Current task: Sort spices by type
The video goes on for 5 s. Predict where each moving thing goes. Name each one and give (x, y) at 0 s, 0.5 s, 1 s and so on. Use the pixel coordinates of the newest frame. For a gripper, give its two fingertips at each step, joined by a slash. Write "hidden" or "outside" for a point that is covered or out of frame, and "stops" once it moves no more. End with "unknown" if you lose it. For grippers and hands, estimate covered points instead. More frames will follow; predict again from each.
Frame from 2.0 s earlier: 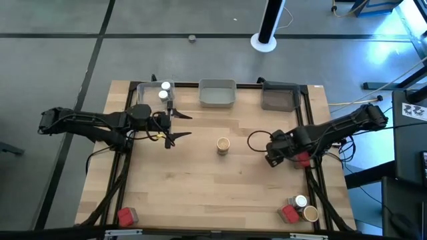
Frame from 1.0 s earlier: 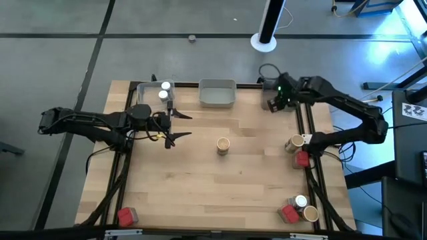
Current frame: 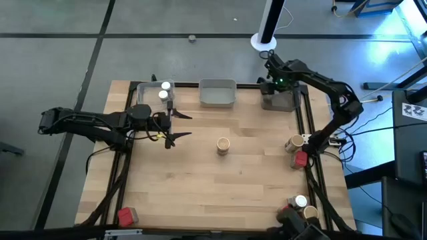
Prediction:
white-capped spice bottle: (268, 97) (268, 97) hidden hidden hidden (245, 128) stops
robot's left gripper: (193, 119)/(192, 133) (193, 119)/(192, 133) (193, 119)/(192, 133) (193, 119)/(192, 133) (193, 119)/(192, 133) (193, 119)/(193, 133) (211, 120)/(211, 133) (234, 117)/(235, 128) (247, 120)/(248, 131) stops
robot's right gripper: (271, 93)/(278, 91) (268, 94)/(276, 92) (267, 87)/(275, 84) (247, 117)/(251, 111) (245, 131)/(249, 124) (244, 129)/(249, 121) (253, 128)/(258, 118) (254, 119)/(261, 109) (261, 105)/(270, 97) stops

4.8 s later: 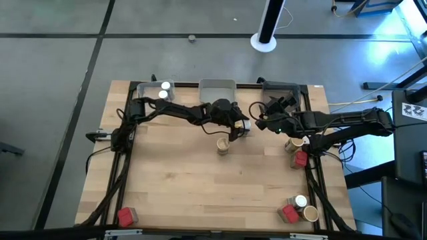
white-capped spice bottle: (245, 128) (245, 127) (244, 127) (243, 126) (236, 118) (226, 108) (193, 92) (168, 82) (161, 83) (157, 87) (155, 90)
robot's left gripper: (249, 120)/(249, 131) (247, 118)/(248, 129) (248, 121)/(248, 132) (248, 122)/(248, 130) (246, 117)/(246, 125) (229, 100)/(231, 109) (192, 83)/(197, 91) (161, 73)/(168, 78) (151, 74)/(159, 77) (149, 82)/(157, 83) (150, 87)/(157, 88)

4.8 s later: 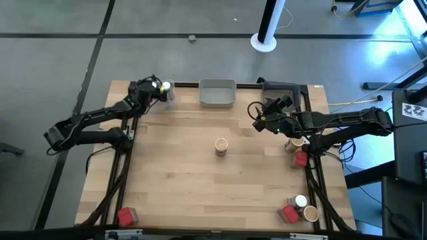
robot's left gripper: (150, 85)/(157, 87) (150, 88)/(158, 90) (150, 90)/(158, 92) (150, 89)/(159, 92) (147, 82)/(157, 87) (170, 89)/(176, 97) (196, 100)/(200, 111) (207, 109)/(209, 121) (206, 113)/(207, 124) stops
robot's right gripper: (256, 107)/(266, 99) (256, 107)/(265, 98) (256, 107)/(265, 98) (256, 107)/(265, 98) (256, 106)/(265, 98) (256, 106)/(265, 98) (250, 118)/(257, 109) (265, 117)/(272, 108) (283, 132)/(293, 126) (288, 142)/(300, 135) (291, 145)/(306, 137)

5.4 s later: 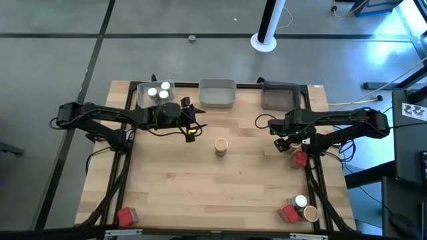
spice jar with tan lid: (293, 145) (291, 143) (288, 136) hidden hidden hidden (286, 93) stops
robot's right gripper: (287, 147)/(300, 141) (287, 147)/(298, 140) (280, 137)/(290, 131) (278, 116)/(289, 110) (284, 100)/(296, 96) (285, 98)/(296, 93) (282, 92)/(293, 89) (280, 94)/(291, 91) (280, 94)/(294, 90) (275, 89)/(289, 83) (251, 104)/(262, 93)

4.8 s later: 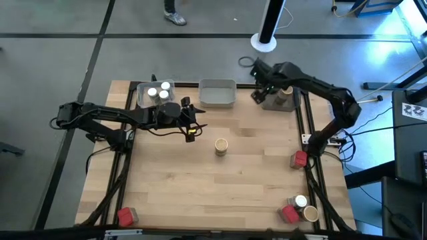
spice jar with tan lid: (221, 147) (221, 147) (221, 147) (221, 147) (221, 147) (221, 147) (221, 147) (225, 143) (230, 139) hidden hidden
robot's right gripper: (260, 96)/(273, 87) (241, 116)/(249, 103) (223, 133)/(228, 117) (217, 144)/(219, 127) (221, 149)/(223, 133) (219, 152)/(222, 137) (219, 153)/(221, 139) (221, 151)/(223, 139) (234, 132)/(238, 120) (255, 105)/(263, 95) (268, 86)/(279, 79)

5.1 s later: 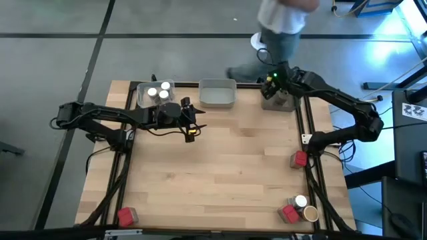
robot's right gripper: (269, 85)/(280, 78) (270, 87)/(280, 83) (269, 91)/(279, 88) (267, 94)/(278, 91) (266, 94)/(278, 89) (268, 96)/(281, 89) (268, 125)/(278, 115) (267, 146)/(277, 137) (275, 158)/(289, 153) (288, 162)/(303, 158) (293, 161)/(308, 159)

